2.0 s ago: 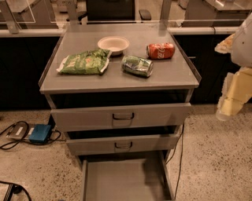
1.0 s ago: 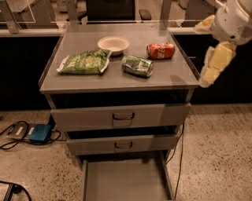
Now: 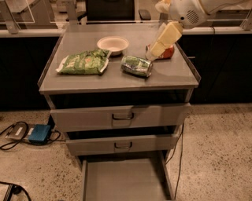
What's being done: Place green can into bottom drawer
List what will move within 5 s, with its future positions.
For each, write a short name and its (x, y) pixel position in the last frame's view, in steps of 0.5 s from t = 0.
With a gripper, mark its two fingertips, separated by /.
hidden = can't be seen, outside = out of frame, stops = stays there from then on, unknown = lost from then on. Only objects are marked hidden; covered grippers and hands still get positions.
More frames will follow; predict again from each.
green can: (137, 66) (137, 66) (137, 66) (137, 66) (137, 66) (137, 66) (137, 66) (137, 66) (137, 67) (136, 65) (135, 60)
robot gripper: (149, 58)/(156, 7) (139, 69)/(146, 23) (136, 72)/(143, 28) (138, 72)/(148, 28) (140, 76)/(152, 32) (138, 80)/(149, 42) (134, 84)/(145, 52) (132, 84)/(143, 54) (130, 84)/(141, 56) (131, 80)/(140, 56) (133, 71)/(139, 53)

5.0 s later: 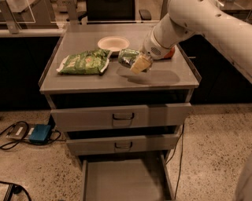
green can: (135, 60) (136, 61) (139, 64) (148, 74) (154, 83) (152, 100) (150, 130) (147, 133) (145, 143) (146, 154) (144, 159)
robot gripper: (133, 71)/(139, 53) (135, 72)/(141, 53) (138, 76)/(144, 54) (148, 89)/(154, 64) (152, 99)/(160, 72) (150, 114)/(158, 90) (148, 143)/(156, 123) (145, 145)/(153, 126) (143, 154)/(150, 137) (144, 164)/(151, 147) (142, 169)/(149, 152)

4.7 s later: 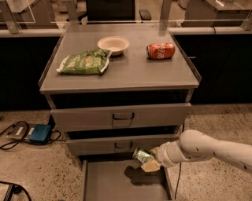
green can: (145, 158) (143, 159) (142, 164) (141, 170) (141, 173) (138, 175) (138, 177) (137, 180) (135, 179) stops
robot gripper: (143, 168)/(150, 151) (142, 169)/(149, 153) (141, 174)/(147, 159) (140, 179)/(146, 165) (140, 182)/(146, 167) (138, 184)/(143, 168) (137, 186)/(143, 171) (136, 187)/(141, 173) (134, 186)/(139, 172) stops

